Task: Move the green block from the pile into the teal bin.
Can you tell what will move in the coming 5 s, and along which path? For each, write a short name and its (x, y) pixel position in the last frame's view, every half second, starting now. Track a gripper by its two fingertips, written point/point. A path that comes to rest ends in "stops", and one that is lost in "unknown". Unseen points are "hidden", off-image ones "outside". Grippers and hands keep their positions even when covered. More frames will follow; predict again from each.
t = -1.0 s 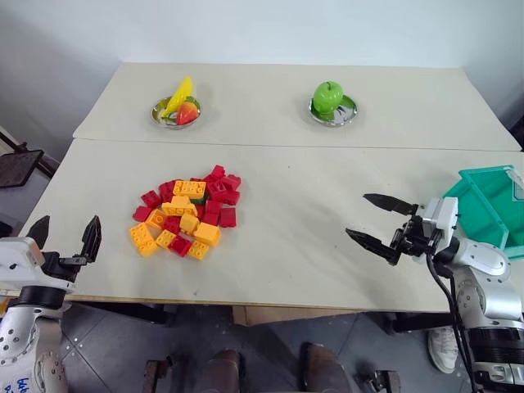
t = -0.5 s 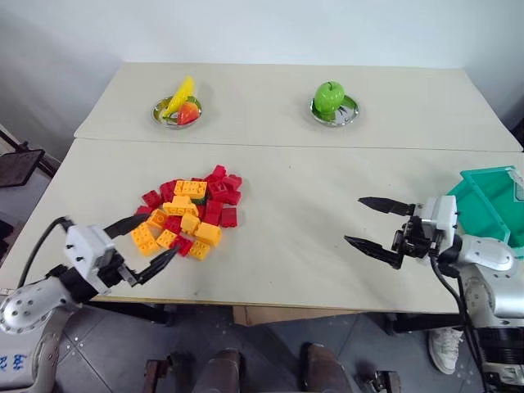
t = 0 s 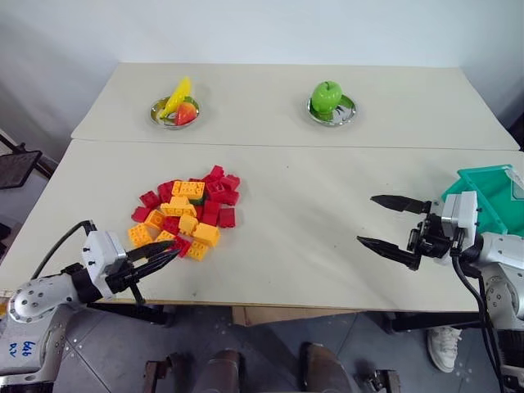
green block: (196, 198) (196, 198) (189, 194) stops
yellow brick: (189, 189) (187, 189) (181, 170) (195, 165) stops
long yellow brick: (178, 208) (176, 208) (166, 193) (164, 197) (165, 197) (164, 197) (163, 198) stops
left gripper: (175, 241)/(180, 250) (198, 213)/(201, 216) (194, 181)/(195, 184) (170, 205)/(171, 208) (112, 220)/(126, 227) (76, 233)/(112, 246) (115, 213)/(145, 227) (155, 194)/(178, 209) (175, 186)/(194, 200) (180, 188)/(199, 200) (179, 186)/(193, 199)
right gripper: (370, 198)/(356, 237) (357, 192)/(344, 232) (352, 189)/(338, 228) (348, 190)/(334, 229) (340, 189)/(326, 228) (333, 186)/(321, 225) (334, 186)/(320, 224) (335, 185)/(320, 222) (329, 185)/(315, 225) (322, 186)/(309, 226) (318, 183)/(305, 225)

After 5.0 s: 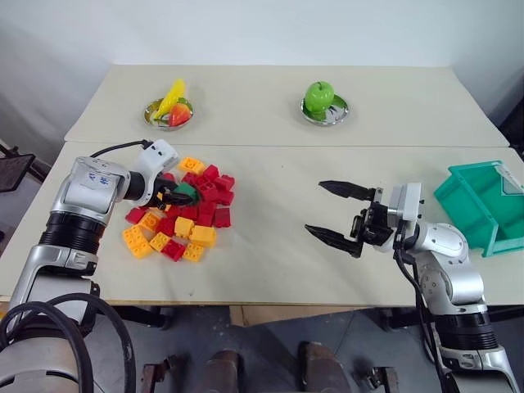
green block: (186, 194) (201, 152) (325, 210) (327, 219) (327, 219) (327, 219) (324, 217) (409, 178) hidden hidden hidden
left gripper: (179, 186)/(193, 199) (193, 141)/(202, 163) (323, 194)/(324, 219) (320, 173)/(323, 203) (245, 192)/(253, 229) (202, 201)/(215, 242) (217, 206)/(227, 251) (240, 194)/(251, 236) (231, 196)/(244, 235) (214, 201)/(228, 238) (187, 212)/(205, 246)
right gripper: (318, 183)/(305, 225) (337, 178)/(319, 219) (406, 201)/(378, 236) (431, 213)/(395, 242) (369, 203)/(343, 230) (337, 195)/(311, 216) (332, 214)/(313, 224) (420, 185)/(394, 182) (455, 184)/(426, 188) (441, 181)/(411, 199) (406, 196)/(383, 231)

